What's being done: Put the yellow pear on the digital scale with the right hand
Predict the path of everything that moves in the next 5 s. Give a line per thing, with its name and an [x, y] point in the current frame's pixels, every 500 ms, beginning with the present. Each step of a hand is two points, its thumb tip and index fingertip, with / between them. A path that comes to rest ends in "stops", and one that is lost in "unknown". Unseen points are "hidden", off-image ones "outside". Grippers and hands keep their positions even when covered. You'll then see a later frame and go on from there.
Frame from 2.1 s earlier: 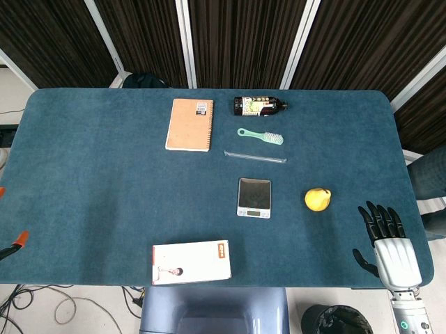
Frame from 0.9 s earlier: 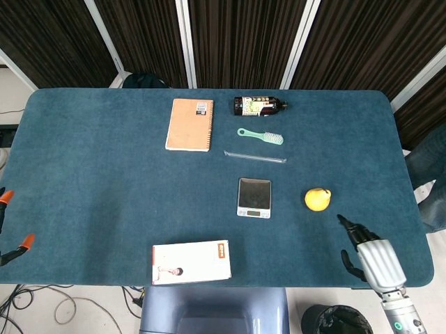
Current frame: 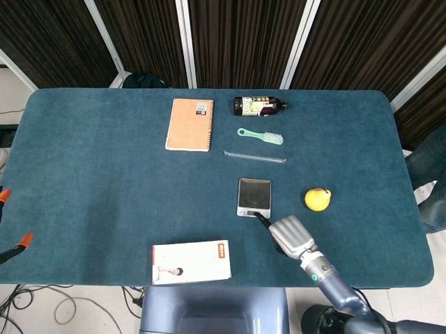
right robot hand: [276, 245]/[255, 213] [255, 241]/[236, 212] [252, 235]/[236, 208] [255, 236]/[238, 209] [258, 238]/[241, 211] [258, 239]/[242, 212] [256, 239]/[240, 212] [256, 239]/[240, 212] [256, 239]/[240, 212] [255, 237]/[238, 208] [254, 233]/[236, 200]

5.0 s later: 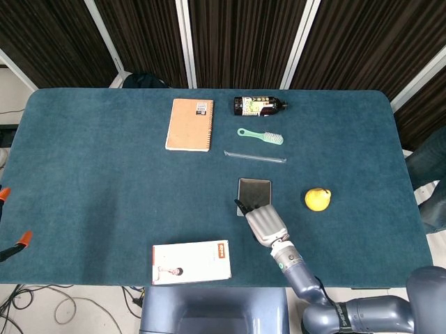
yellow pear: [318, 199] [318, 199] [318, 199] [318, 199] [318, 199] [318, 199] [317, 199] [315, 198] [297, 189] [268, 185] [253, 187]
right robot hand: [254, 233]/[236, 200] [267, 214]/[253, 177] [295, 211]/[284, 172] [317, 208]/[322, 168] [323, 208]/[337, 171] [315, 208]/[329, 172] [308, 207]/[323, 173] [306, 205]/[322, 170] [288, 198]/[302, 160] [261, 195]/[270, 155] [246, 197]/[252, 157]

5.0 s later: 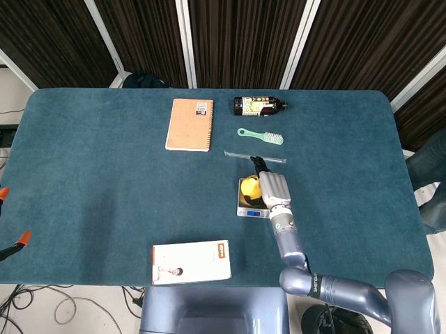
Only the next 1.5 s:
robot's right hand: [254, 175] [257, 177] [259, 177] [263, 171]

